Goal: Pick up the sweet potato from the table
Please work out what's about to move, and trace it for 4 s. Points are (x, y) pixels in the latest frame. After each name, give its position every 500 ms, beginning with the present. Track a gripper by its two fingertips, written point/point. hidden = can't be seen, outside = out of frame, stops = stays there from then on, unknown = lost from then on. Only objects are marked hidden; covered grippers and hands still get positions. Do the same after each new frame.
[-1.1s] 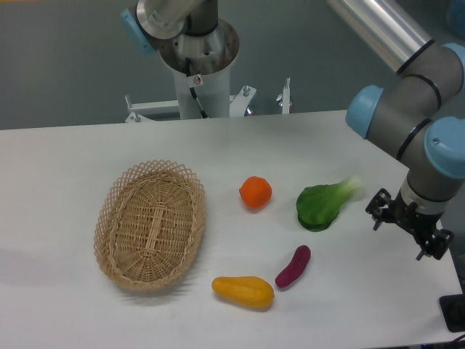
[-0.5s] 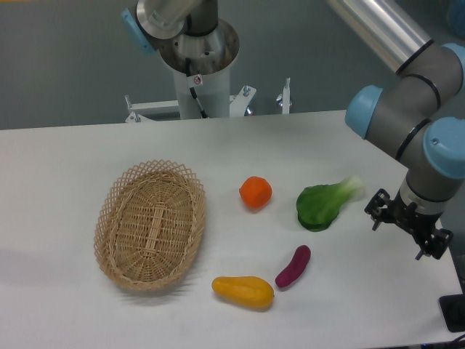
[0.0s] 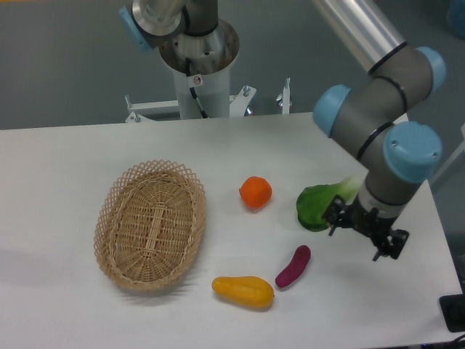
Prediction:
purple sweet potato: (294, 267) (294, 267) (294, 267) (294, 267) (295, 268) (307, 261) (335, 248) (372, 233) (401, 222)
gripper: (382, 251)/(342, 228) (330, 273)/(293, 251) (309, 282)/(275, 259) (307, 289)/(273, 266) (296, 284)/(284, 276) (304, 273)/(298, 269) (330, 263)/(323, 259) (376, 246)/(366, 240) (398, 237)/(388, 231)

